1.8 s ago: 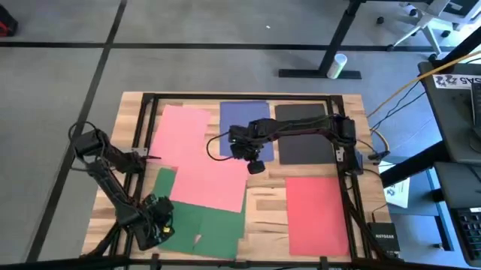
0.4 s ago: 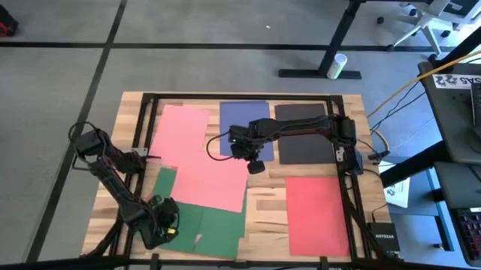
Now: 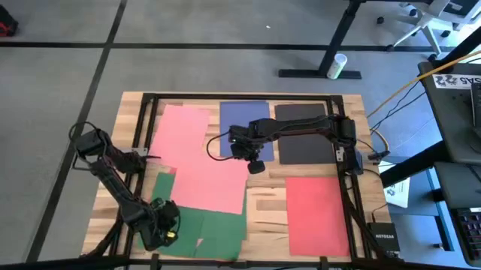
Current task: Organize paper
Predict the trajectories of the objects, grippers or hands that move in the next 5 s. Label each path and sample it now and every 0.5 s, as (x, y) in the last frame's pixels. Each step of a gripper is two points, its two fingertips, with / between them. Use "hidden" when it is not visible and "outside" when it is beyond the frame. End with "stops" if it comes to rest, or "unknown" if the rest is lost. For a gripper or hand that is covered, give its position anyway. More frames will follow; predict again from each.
pink paper sheet: (210, 183) (206, 177) (206, 177) (206, 177) (207, 169) (206, 170) (202, 174) (199, 179) stops
blue paper stack: (246, 130) (246, 130) (246, 130) (246, 130) (245, 135) (247, 140) (249, 138) (251, 136) stops
green paper sheet: (176, 214) (173, 205) (173, 205) (173, 205) (174, 194) stops
green paper sheet: (219, 219) (216, 211) (216, 211) (216, 211) (216, 200) stops
pink paper sheet: (195, 208) (192, 200) (192, 200) (192, 200) (192, 189) stops
left gripper: (174, 235)/(167, 235) (174, 229)/(167, 229) (174, 229)/(167, 229) (174, 229)/(168, 229) (180, 218)/(173, 218) (180, 218)/(174, 218) (180, 218)/(174, 219) (180, 218)/(174, 219) (180, 218)/(174, 219) (180, 218)/(174, 219) (185, 217)/(178, 218)
right gripper: (235, 150)/(235, 146) (235, 150)/(235, 146) (228, 149)/(228, 144) (227, 146)/(227, 142) (226, 149)/(226, 144) (227, 151)/(227, 147) (225, 164)/(224, 160) (222, 177)/(221, 173) (219, 191)/(218, 186) (217, 194)/(216, 189) (215, 209)/(213, 205)

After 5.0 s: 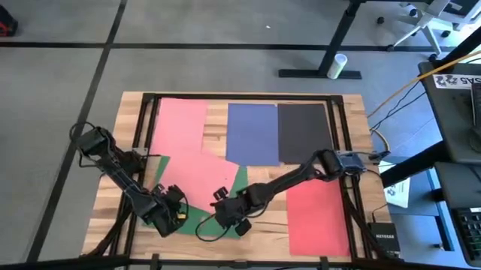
pink paper sheet: (197, 181) (197, 181) (197, 180) (196, 179) (195, 178) (195, 178) (194, 177) stops
green paper sheet: (219, 200) (219, 199) (220, 198) (220, 197) (220, 196) (220, 195) stops
right gripper: (215, 209)/(213, 205) (213, 210)/(212, 205) (214, 210)/(212, 205) (214, 210)/(213, 205) (213, 208)/(212, 204) (212, 208)/(210, 203) (212, 206)/(210, 201) (211, 204)/(210, 199) (209, 202)/(208, 197) (209, 202)/(207, 197) (213, 203)/(212, 199)

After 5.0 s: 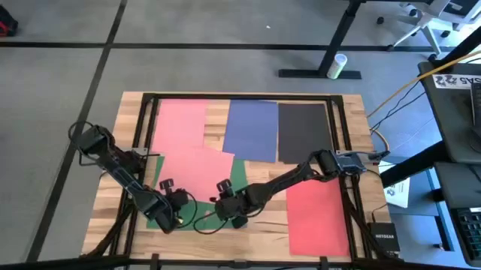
green paper sheet: (179, 191) (178, 192) (178, 192) (178, 192) (179, 195) (181, 200) stops
left gripper: (182, 218)/(177, 217) (182, 219)/(177, 218) (182, 219)/(177, 218) (182, 219)/(177, 218) (183, 222)/(178, 221) (187, 226)/(182, 225) (195, 224)/(189, 224) (198, 224)/(191, 223) (201, 224)/(195, 223) (204, 224)/(198, 224) (209, 221)/(202, 220)
right gripper: (213, 203)/(212, 199) (213, 200)/(211, 195) (212, 198)/(211, 194) (211, 197)/(210, 192) (211, 196)/(210, 192) (211, 198)/(210, 193) (211, 200)/(210, 196) (217, 203)/(215, 198) (225, 202)/(223, 198) stops

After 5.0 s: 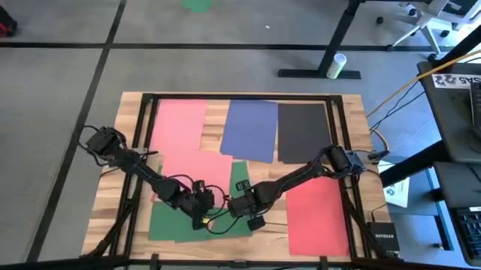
pink paper sheet: (194, 178) (193, 175) (192, 173) (192, 171) (192, 171) (192, 172) (191, 171) (190, 170) stops
green paper sheet: (180, 202) (179, 197) (178, 192) stops
left gripper: (209, 221)/(202, 220) (207, 218)/(200, 216) (204, 216)/(198, 212) (201, 217)/(195, 211) (201, 215)/(196, 209) (202, 216)/(197, 209) (207, 220)/(202, 208) (209, 214)/(204, 202) (208, 212)/(204, 201) stops

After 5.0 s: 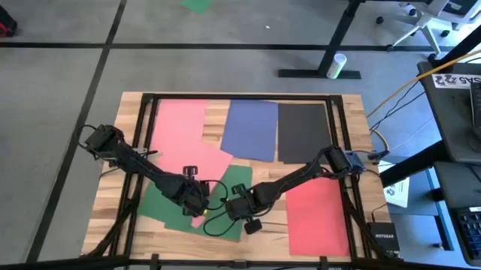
pink paper sheet: (189, 167) (188, 155) (192, 146) (190, 137) (188, 131) (187, 126) stops
left gripper: (206, 211)/(202, 202) (198, 191)/(195, 187) (189, 180)/(188, 177) (185, 165)/(184, 162) (177, 161)/(175, 158) (169, 163)/(167, 160) (168, 177)/(166, 170) (169, 174)/(166, 167) (179, 175)/(173, 169) (190, 176)/(180, 171) (194, 169)/(181, 166)

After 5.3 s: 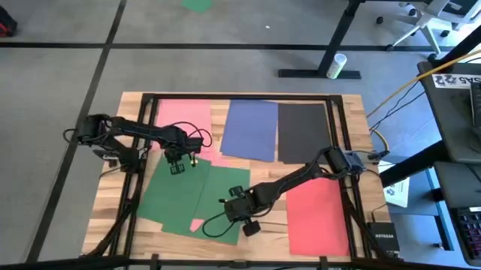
green paper sheet: (174, 191) (173, 188) (173, 188) (174, 190) (177, 198) (179, 205) (181, 212) (181, 212) (181, 212) (182, 209) (184, 203)
green paper sheet: (216, 203) (204, 201) (204, 201) (204, 203) (207, 214) (211, 220) (215, 227) (215, 227) (215, 227) (215, 224) (216, 219)
pink paper sheet: (192, 191) (184, 190) (184, 190) (184, 191) (185, 198) (187, 204) (189, 210) (189, 210) (189, 210) (191, 207) (192, 202)
left gripper: (195, 164)/(182, 163) (196, 161)/(183, 160) (196, 161)/(183, 160) (196, 161)/(183, 161) (196, 162)/(184, 161) (197, 160)/(185, 160) (198, 159)/(186, 160) (194, 159)/(182, 159) (192, 158)/(180, 158) (195, 151)/(183, 152) (197, 144)/(186, 146)
right gripper: (222, 205)/(221, 201) (215, 202)/(213, 198) (210, 186)/(209, 181) (205, 175)/(205, 169) (202, 182)/(202, 177) (203, 189)/(203, 184) (204, 196)/(203, 191) (204, 196)/(203, 191) (204, 196)/(203, 191) (204, 194)/(204, 189) (205, 191)/(204, 186)

